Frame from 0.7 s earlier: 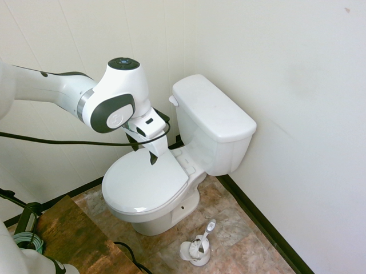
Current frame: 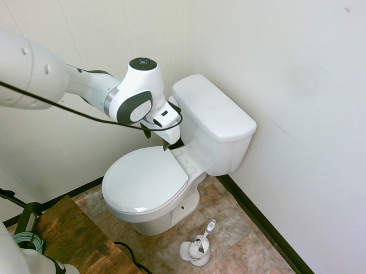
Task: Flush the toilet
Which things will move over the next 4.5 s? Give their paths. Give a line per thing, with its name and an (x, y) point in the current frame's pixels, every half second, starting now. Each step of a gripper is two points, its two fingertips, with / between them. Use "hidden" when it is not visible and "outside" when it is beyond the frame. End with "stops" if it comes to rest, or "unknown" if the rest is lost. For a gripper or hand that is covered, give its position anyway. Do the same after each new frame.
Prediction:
robot gripper: (149, 138)/(164, 151) (153, 118)/(169, 128) (156, 107)/(171, 115) (158, 101)/(172, 108) (163, 97)/(174, 102) (167, 96)/(173, 99) (170, 96)/(172, 97) (170, 99)/(171, 100) (170, 100)/(172, 101) (170, 96)/(172, 96)

